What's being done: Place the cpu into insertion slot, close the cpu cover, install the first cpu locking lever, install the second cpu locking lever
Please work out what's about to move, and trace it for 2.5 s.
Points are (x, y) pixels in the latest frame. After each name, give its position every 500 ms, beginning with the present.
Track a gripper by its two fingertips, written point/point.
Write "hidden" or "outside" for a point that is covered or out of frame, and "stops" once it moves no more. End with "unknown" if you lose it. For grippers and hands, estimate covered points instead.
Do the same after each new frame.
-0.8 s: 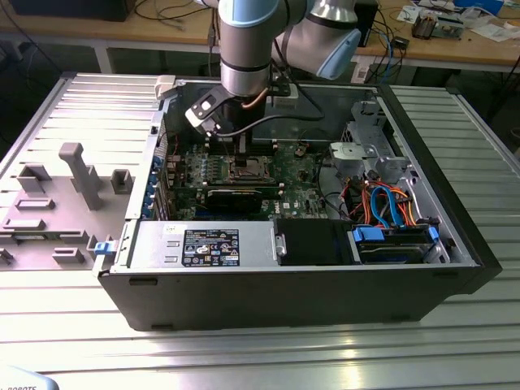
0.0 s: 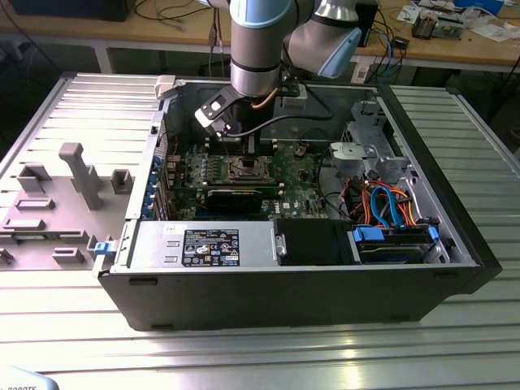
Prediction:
gripper: (248, 165)/(248, 165) (248, 165)/(248, 165) (249, 165)/(249, 164) (249, 162)/(249, 162) (249, 158)/(249, 157) (249, 151)/(249, 151)

